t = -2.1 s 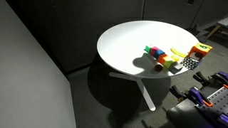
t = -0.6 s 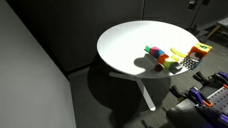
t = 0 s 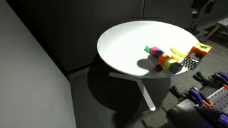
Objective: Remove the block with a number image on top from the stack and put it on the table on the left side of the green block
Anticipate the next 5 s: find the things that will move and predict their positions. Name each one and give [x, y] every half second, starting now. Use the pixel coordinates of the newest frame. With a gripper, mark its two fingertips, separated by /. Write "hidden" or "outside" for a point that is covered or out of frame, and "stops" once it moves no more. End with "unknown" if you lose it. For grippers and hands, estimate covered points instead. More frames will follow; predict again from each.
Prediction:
gripper: [208, 13]/[195, 19] [205, 21]/[194, 28] [210, 27]/[200, 35] [212, 29]/[202, 38] [212, 30]/[202, 38] [207, 33]/[198, 41] [204, 36]/[194, 43] [202, 39]/[193, 46] [204, 42]/[194, 48] [204, 43]/[195, 50] [204, 44]/[196, 51]

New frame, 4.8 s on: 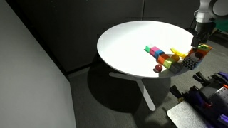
colourful soft number block: [199, 52] [200, 53] [200, 53] [200, 52] [202, 50] [203, 45] [200, 39] [191, 34] [177, 32] [164, 32] [154, 34]
gripper: [204, 44]/[195, 51] [205, 44]/[196, 51] [203, 46]/[197, 51] [203, 47]/[199, 49] [205, 46]/[203, 47] [205, 42]/[204, 43] [204, 34]/[202, 35] [194, 30]/[192, 31] [179, 28]/[178, 29] [165, 28]/[163, 29] [155, 30]/[154, 31]

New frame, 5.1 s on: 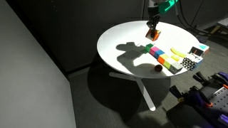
colourful soft number block: [153, 35] [150, 38] [150, 37] [149, 39] [147, 41] [145, 44] [143, 48] [142, 49] stops
gripper: [154, 30]/[153, 31] [151, 34]/[150, 35] [150, 33]/[150, 34] [150, 34]/[150, 34] [148, 36]/[147, 37] [145, 40]/[145, 41] [143, 43]/[143, 44] [143, 42]/[142, 45] [144, 39]/[141, 47] [147, 38]/[144, 46] [154, 37]/[149, 45]

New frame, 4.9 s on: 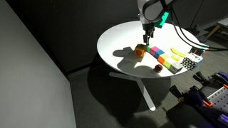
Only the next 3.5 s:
gripper: [153, 37]/[148, 45] [160, 38]/[155, 45] [168, 38]/[162, 45] [176, 36]/[169, 42] [183, 28]/[175, 35] [187, 22]/[177, 27] [191, 21]/[181, 25] [193, 21]/[184, 25]

